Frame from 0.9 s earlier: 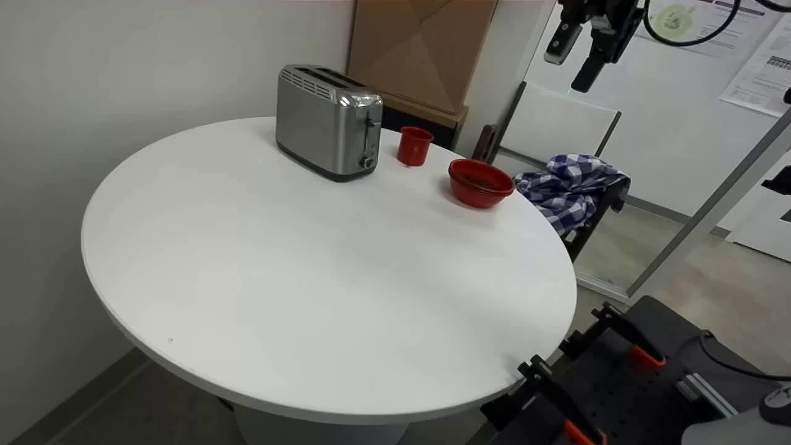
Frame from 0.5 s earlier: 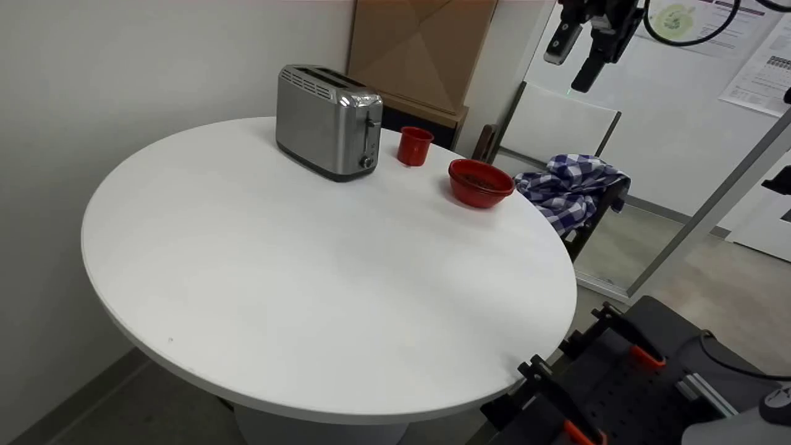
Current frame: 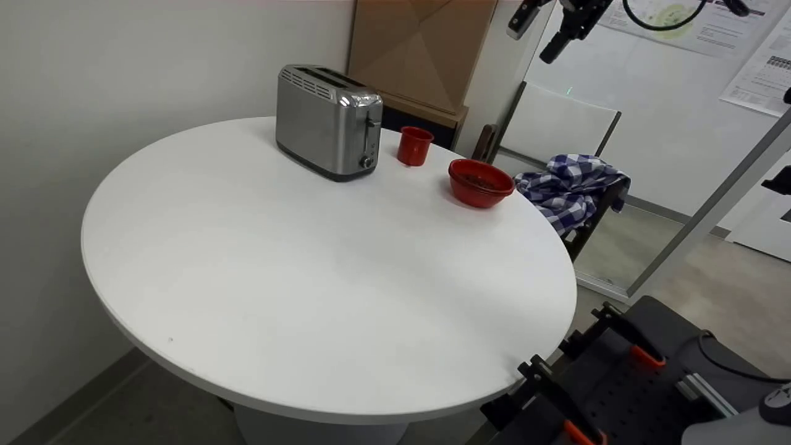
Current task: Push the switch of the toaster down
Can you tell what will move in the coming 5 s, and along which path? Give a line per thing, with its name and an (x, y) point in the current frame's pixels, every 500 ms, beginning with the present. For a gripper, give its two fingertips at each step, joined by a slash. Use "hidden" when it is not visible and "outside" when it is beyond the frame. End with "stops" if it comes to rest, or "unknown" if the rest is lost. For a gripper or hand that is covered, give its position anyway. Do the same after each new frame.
black toaster lever: (373, 122) (373, 122) (373, 122) (373, 122) (373, 122) (373, 122) (373, 122) (373, 124) (371, 132) (368, 145) (367, 151)
gripper: (542, 60)/(512, 39) (477, 21)/(443, 8) (423, 40)/(401, 45) (392, 70)/(388, 70) (394, 76)/(394, 76) (389, 89)/(389, 89) (381, 101)/(381, 101) (374, 114)/(373, 114) (371, 122)/(371, 122) (369, 141)/(369, 141) (369, 146)/(369, 146)

